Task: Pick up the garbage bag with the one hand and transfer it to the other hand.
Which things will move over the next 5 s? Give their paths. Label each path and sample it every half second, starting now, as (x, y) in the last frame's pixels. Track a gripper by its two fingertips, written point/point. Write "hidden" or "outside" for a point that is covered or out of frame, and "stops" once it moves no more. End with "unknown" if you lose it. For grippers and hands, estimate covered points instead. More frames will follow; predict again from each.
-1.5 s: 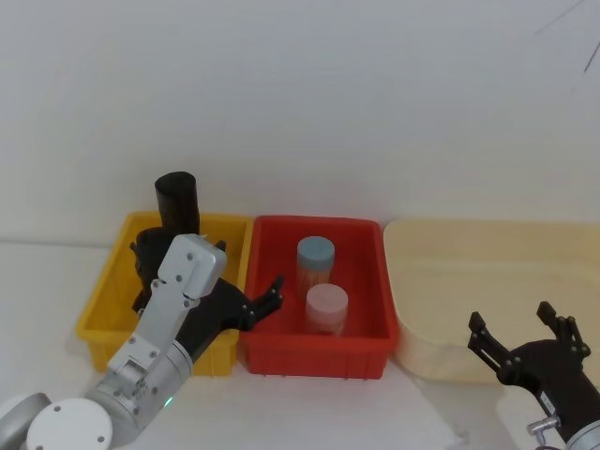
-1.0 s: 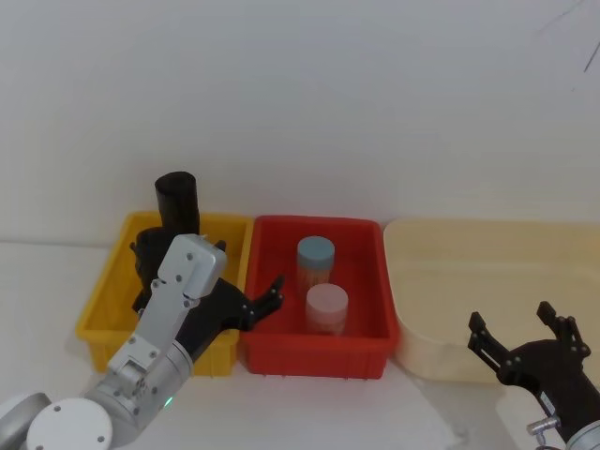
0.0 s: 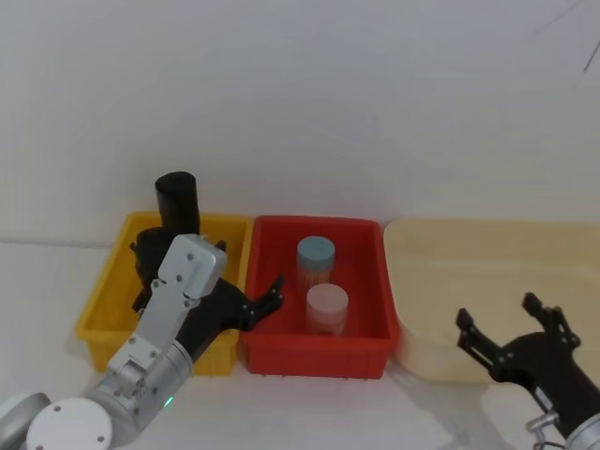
toothpick jar with pink lid: (326, 316) (326, 316) (326, 316) (326, 316) (327, 315) (328, 314) (330, 306) (337, 273) (399, 256) (461, 239) (438, 259)
robot's right gripper: (461, 314)/(524, 297) (393, 309)/(450, 282) (338, 306)/(391, 273) (313, 310)/(361, 273) (302, 315)/(346, 275) (304, 312)/(341, 277) (307, 308)/(336, 280) (318, 260)/(351, 235) (378, 198)/(415, 176) (449, 204)/(488, 183) (466, 217)/(522, 188)

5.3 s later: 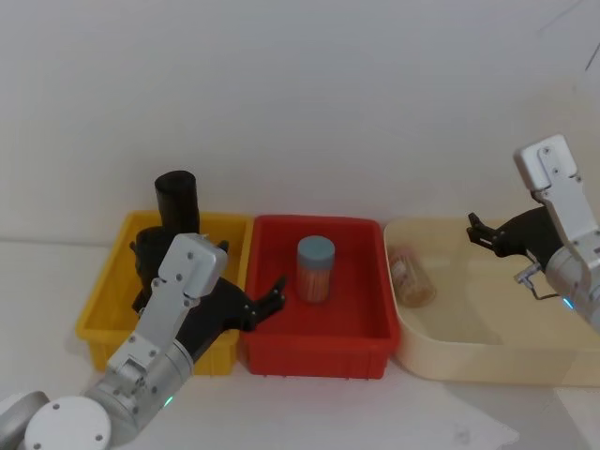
black garbage bag roll: (162, 285) (162, 285) (162, 285) (162, 285) (161, 284) (160, 283) (160, 267) (163, 230) (167, 193) (217, 150) (289, 184)
robot's left gripper: (231, 240)/(286, 275) (236, 261)/(290, 297) (198, 285)/(257, 315) (143, 265)/(206, 290) (125, 238)/(188, 261) (127, 226)/(187, 248) (139, 227)/(177, 240) (147, 215)/(176, 226) (150, 129)/(177, 138) (201, 86)/(226, 94) (281, 118)/(304, 127)

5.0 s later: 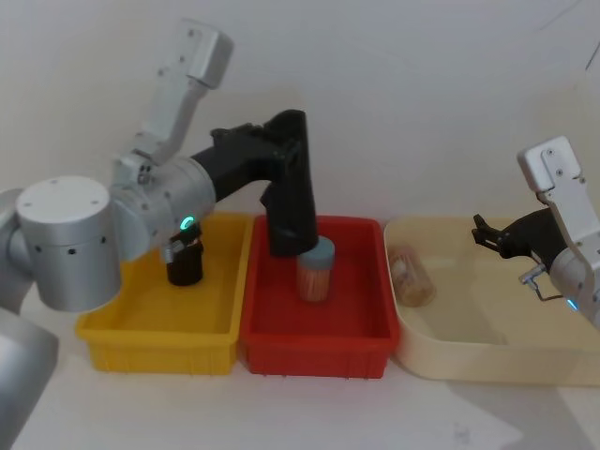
black garbage bag roll: (289, 184) (322, 189) (329, 189) (336, 189) (337, 189) (337, 189) (337, 189) (337, 189) (335, 189) (330, 192) (335, 189)
robot's left gripper: (281, 118)/(304, 127) (318, 125)/(340, 135) (329, 126)/(350, 135) (332, 125)/(354, 135) (334, 126)/(355, 135) (334, 126)/(355, 135) (334, 126)/(355, 135) (334, 125)/(355, 135) (334, 126)/(355, 135) (333, 125)/(356, 135) (322, 120)/(369, 141)
robot's right gripper: (477, 220)/(533, 191) (476, 221)/(532, 192) (454, 234)/(507, 201) (407, 250)/(455, 213) (384, 250)/(431, 215) (360, 256)/(404, 220) (338, 258)/(380, 220) (319, 248)/(362, 212) (300, 235)/(344, 202) (301, 225)/(329, 205) (312, 218)/(336, 201)

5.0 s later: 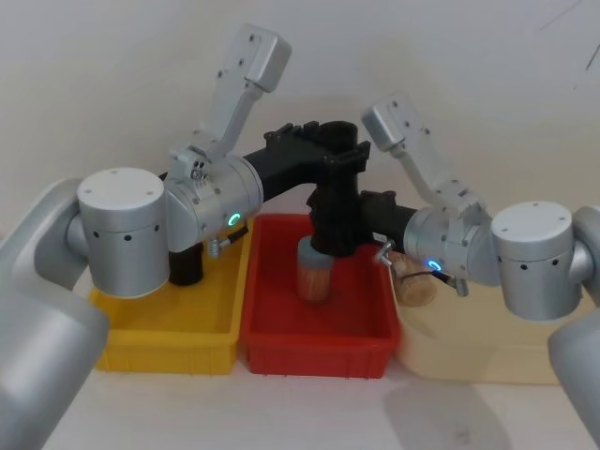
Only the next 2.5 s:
black garbage bag roll: (335, 189) (384, 171) (442, 210) (501, 250) (513, 250) (527, 253)
robot's right gripper: (312, 218)/(336, 201) (364, 196)/(390, 181) (445, 210)/(475, 195) (487, 252)/(538, 224) (503, 263)/(553, 234) (507, 263)/(559, 235)

